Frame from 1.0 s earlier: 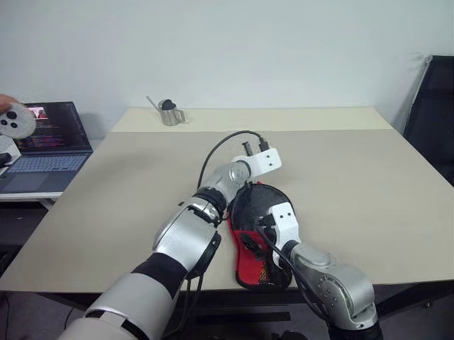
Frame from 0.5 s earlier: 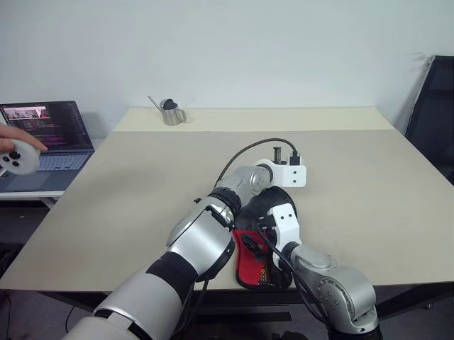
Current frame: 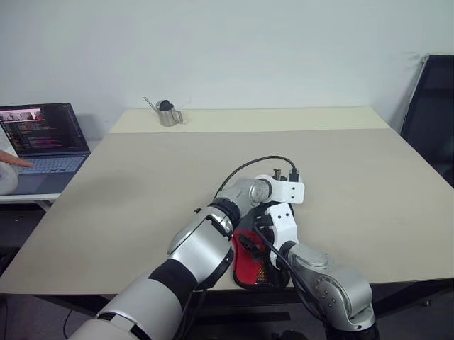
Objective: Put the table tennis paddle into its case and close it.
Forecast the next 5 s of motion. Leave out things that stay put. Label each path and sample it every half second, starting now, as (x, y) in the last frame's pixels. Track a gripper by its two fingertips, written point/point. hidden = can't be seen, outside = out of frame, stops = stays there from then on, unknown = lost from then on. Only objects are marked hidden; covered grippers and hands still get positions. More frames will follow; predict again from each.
red and black paddle case: (260, 236) (256, 235) (254, 235) (256, 236) (260, 236) (260, 236) (260, 236) (262, 237) (267, 239) (273, 240) (278, 241)
white plush zipper charm: hidden hidden (282, 186) (284, 184) (287, 184) (288, 184) (288, 183) (298, 189) (331, 212) (334, 256) (331, 301)
left gripper: (284, 184)/(287, 191) (279, 183)/(282, 191) (275, 174)/(270, 193) (238, 178)/(247, 202) (255, 217)/(264, 229) (257, 217)/(265, 230) (260, 219)/(267, 232) (260, 220)/(269, 233) (265, 209)/(273, 235) (270, 210)/(277, 237) (276, 211)/(283, 237)
right gripper: (238, 235)/(254, 222) (235, 234)/(250, 221) (233, 232)/(251, 219) (260, 212)/(281, 200) (287, 173)/(307, 164) (274, 183)/(289, 176) (278, 182)/(289, 178) (289, 188)/(297, 183) (319, 210)/(328, 206) (324, 258)/(333, 249) (319, 303)/(329, 293)

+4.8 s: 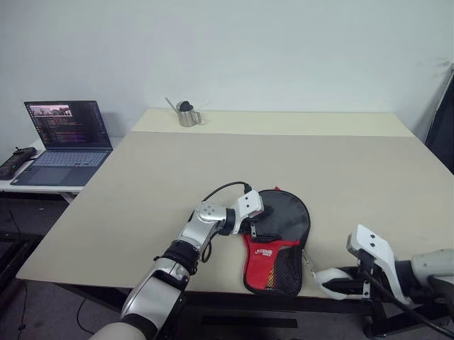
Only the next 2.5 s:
white plush zipper charm: (333, 283) (328, 327) (318, 331) (301, 310) (295, 317) (281, 305)
left gripper: (273, 211)/(281, 237) (279, 211)/(287, 237) (285, 210)/(293, 236) (286, 210)/(294, 236) (244, 209)/(255, 233) (213, 203)/(228, 226)
right gripper: (321, 285)/(331, 273) (316, 331)/(326, 322) (305, 338)/(316, 329) (298, 328)/(304, 286) (299, 254)/(309, 227) (302, 210)/(314, 192)

